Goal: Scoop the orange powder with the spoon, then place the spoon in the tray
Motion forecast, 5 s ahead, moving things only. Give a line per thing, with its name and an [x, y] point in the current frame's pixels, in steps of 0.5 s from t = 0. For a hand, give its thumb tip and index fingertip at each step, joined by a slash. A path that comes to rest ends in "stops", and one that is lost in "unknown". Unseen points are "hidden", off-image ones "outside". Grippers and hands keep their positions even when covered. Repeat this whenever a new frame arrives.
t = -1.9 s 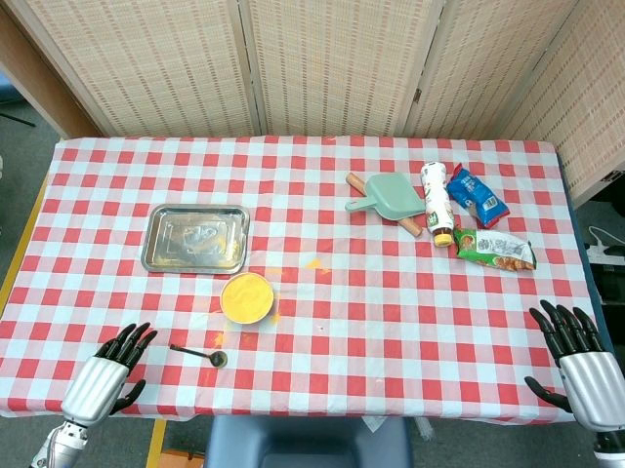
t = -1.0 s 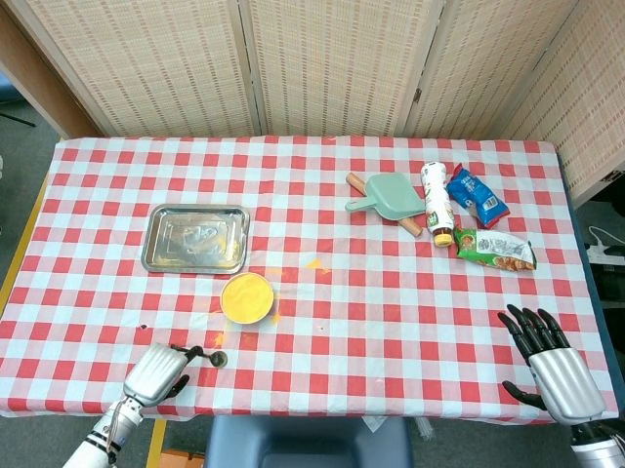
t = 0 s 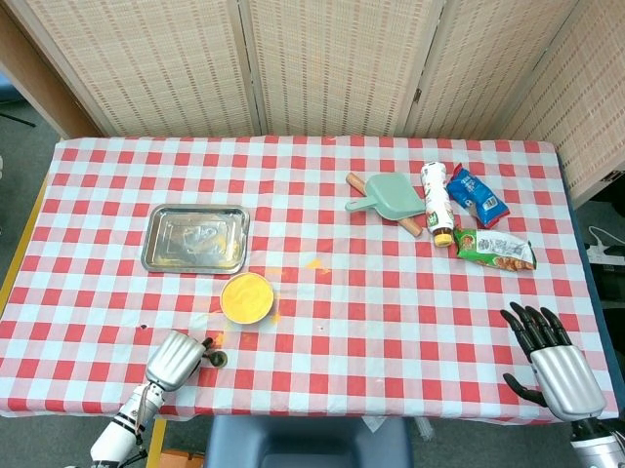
black spoon: [201, 356] [200, 357] [198, 357] [198, 356] [204, 345] [217, 310] [227, 288] [221, 282] [226, 289] [229, 286] [234, 282]
left robot hand: [199, 360]/[211, 340] [200, 360]/[209, 341] [198, 358]/[207, 339] [198, 357]/[205, 338] [203, 345]/[207, 326] [215, 309]/[216, 292] [225, 289]/[228, 273] [223, 285]/[226, 269] [228, 291]/[233, 277] [229, 291]/[237, 273] [228, 289]/[242, 257]
right robot hand: [505, 375]/[502, 311] [505, 375]/[502, 311] [505, 375]/[503, 312] [505, 376]/[503, 312] [508, 376]/[506, 311] [513, 371]/[513, 308] [516, 367]/[517, 303] [518, 365]/[520, 300] stops

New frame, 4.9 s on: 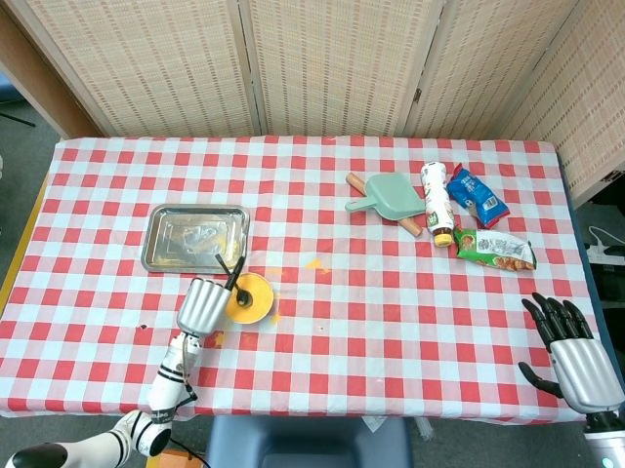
black spoon: [234, 282] [234, 282] [234, 282] [233, 282] [232, 282] [231, 282] [231, 283] [230, 288] [228, 294] [227, 300] [227, 301]
left robot hand: [228, 291]/[243, 257] [227, 283]/[238, 257] [232, 277]/[243, 250] [229, 271]/[239, 245] [215, 265]/[220, 247] [211, 264]/[214, 249] [220, 270]/[226, 254] [217, 279]/[222, 264] [210, 288]/[213, 276] [215, 299]/[219, 288] [204, 296]/[212, 274]

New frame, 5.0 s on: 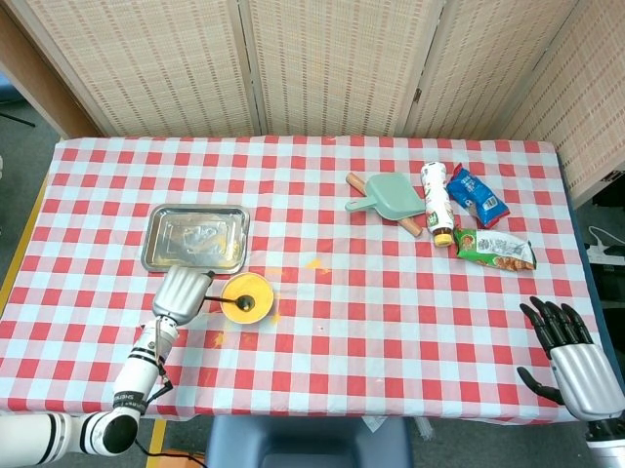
left robot hand: [204, 296]/[212, 274] [202, 297]/[209, 278] [199, 297]/[205, 279] [196, 298]/[201, 285] [196, 301]/[201, 290] [197, 301]/[201, 293] [196, 301]/[199, 295] [195, 301]/[197, 295] [194, 301]/[196, 295] [197, 295]/[200, 287] [203, 291]/[207, 280]

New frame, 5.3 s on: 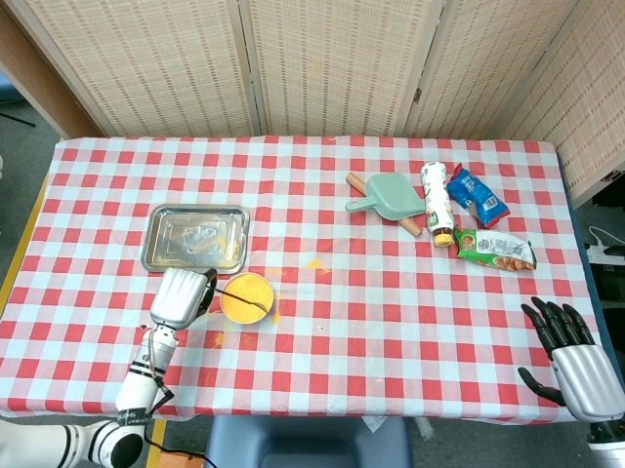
black spoon: [240, 299] [242, 283] [239, 277] [238, 280] [233, 285] [231, 282] [227, 270] [228, 277] [214, 284] [218, 292] [225, 300]
left robot hand: [210, 291]/[214, 279] [216, 275]/[221, 260] [218, 271]/[223, 255] [222, 274]/[227, 259] [215, 278]/[219, 264] [213, 274]/[216, 258] [208, 262]/[212, 246] [209, 270]/[213, 255] [194, 277]/[198, 261] [197, 284]/[200, 268] [205, 290]/[209, 275]

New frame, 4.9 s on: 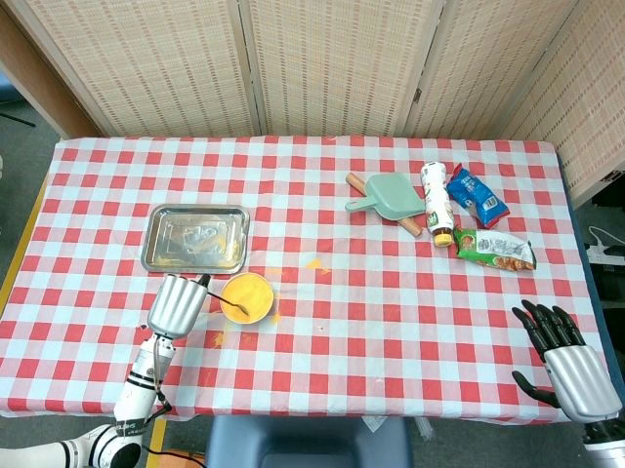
black spoon: [225, 300] [228, 297] [234, 284] [223, 291] [224, 289] [234, 283] [243, 284] [243, 285] [237, 287] [231, 297] [232, 278]
left robot hand: [203, 291]/[207, 276] [214, 286]/[217, 269] [215, 275]/[219, 259] [203, 282]/[206, 266] [205, 280]/[208, 263] [213, 274]/[218, 257] [220, 274]/[224, 258] [223, 275]/[227, 261] [220, 279]/[224, 266] [214, 287]/[217, 274] [207, 268]/[211, 255]

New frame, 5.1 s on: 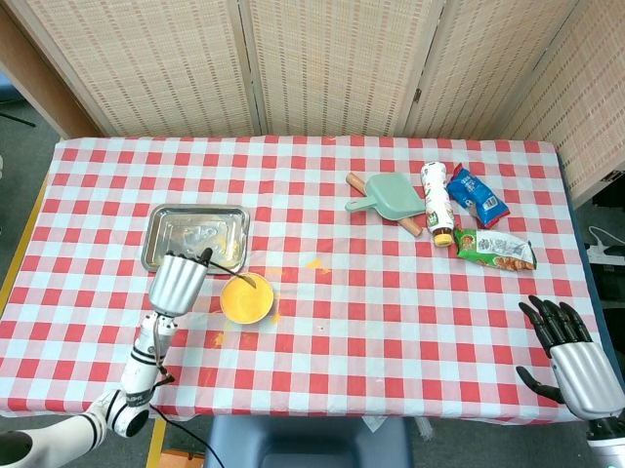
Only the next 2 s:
black spoon: [232, 273] [210, 248] [199, 247] [199, 253] [200, 257]
left robot hand: [206, 263]/[210, 250] [187, 241]/[189, 226] [178, 242]/[179, 226] [173, 271]/[177, 244] [167, 314]/[174, 269]

